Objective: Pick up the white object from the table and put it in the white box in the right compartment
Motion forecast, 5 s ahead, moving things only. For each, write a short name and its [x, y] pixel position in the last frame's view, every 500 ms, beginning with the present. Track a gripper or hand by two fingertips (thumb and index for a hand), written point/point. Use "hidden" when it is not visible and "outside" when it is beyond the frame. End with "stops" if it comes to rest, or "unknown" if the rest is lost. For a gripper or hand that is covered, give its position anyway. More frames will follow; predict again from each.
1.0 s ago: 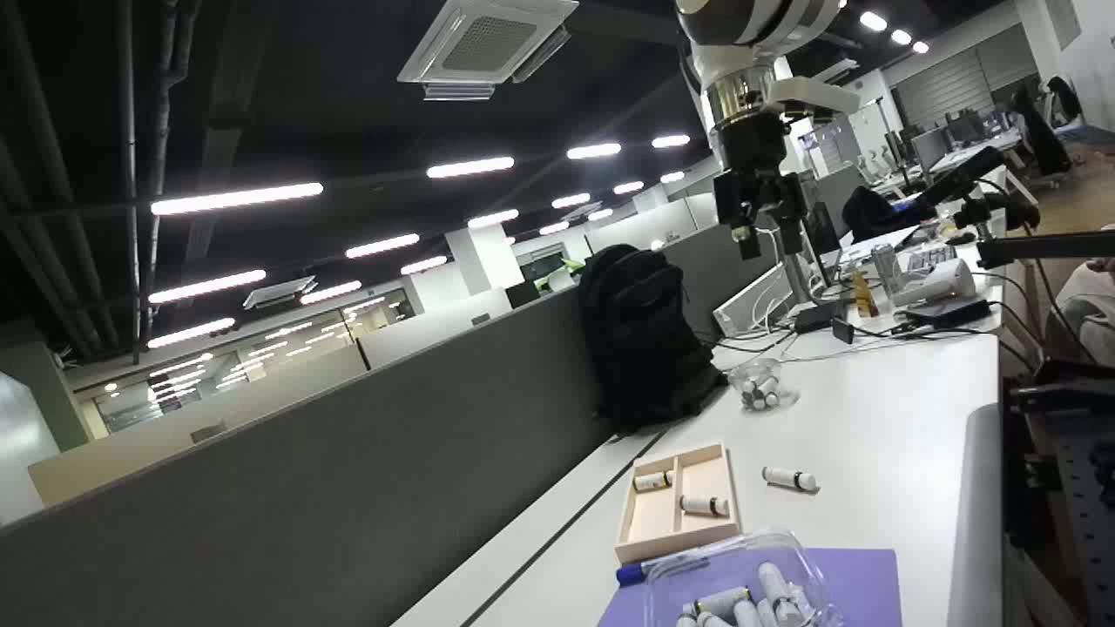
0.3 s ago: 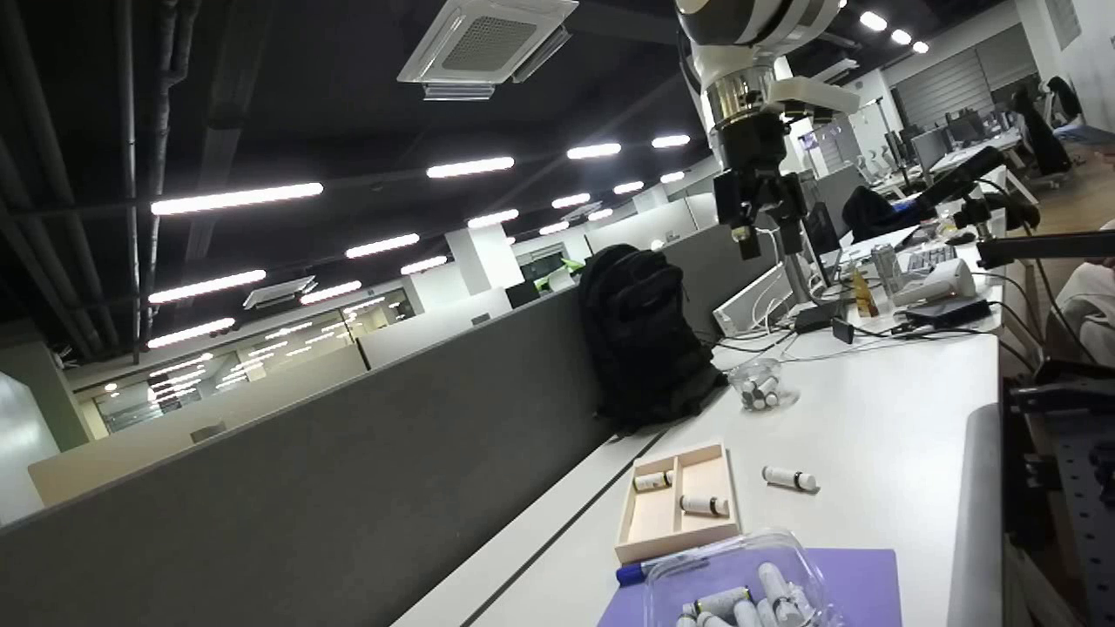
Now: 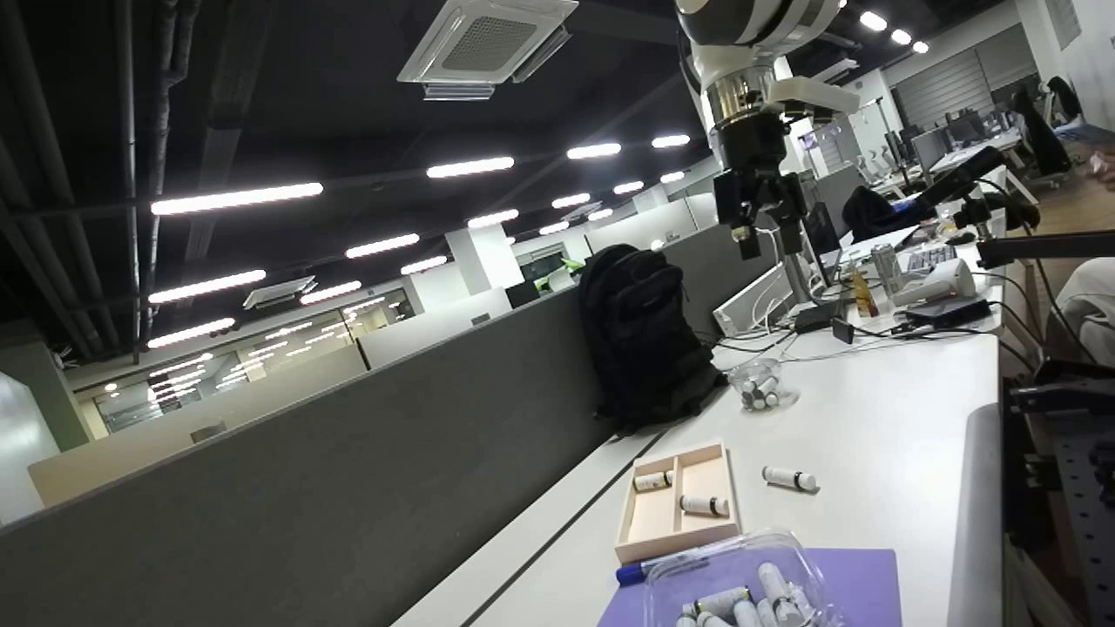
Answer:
gripper: [790, 253]/[753, 258] [784, 255]/[746, 261] [782, 299]/[741, 305] [791, 343]/[750, 362] [795, 364]/[759, 394] [801, 379]/[768, 412] [804, 388]/[774, 421] [813, 421]/[787, 457] [805, 443]/[780, 477] [799, 463]/[784, 483] [791, 470]/[785, 479]

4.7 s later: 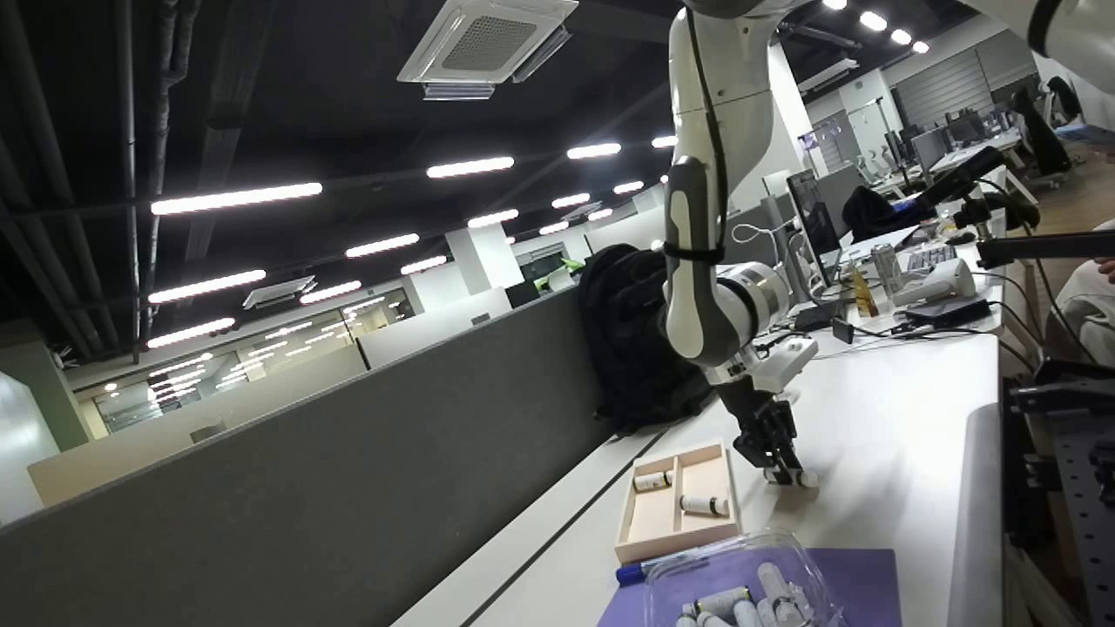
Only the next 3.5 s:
white bottle with dark band: [791, 477] [759, 467] [727, 456] [710, 463] [699, 474] [705, 498] stops
human hand: [1098, 266]/[1106, 279] [1077, 233]/[1067, 251] [1056, 200]/[1028, 223] [1063, 218]/[1038, 239] [1071, 233]/[1049, 256] [1073, 221]/[1048, 242] [1069, 191]/[1039, 207] [1071, 157]/[1040, 176]
gripper: [794, 468]/[785, 481] [779, 467]/[774, 477] [729, 451]/[722, 460] [704, 456]/[694, 464] [703, 470]/[692, 478] [708, 489]/[693, 500] [710, 476]/[676, 502] [709, 438]/[673, 468]

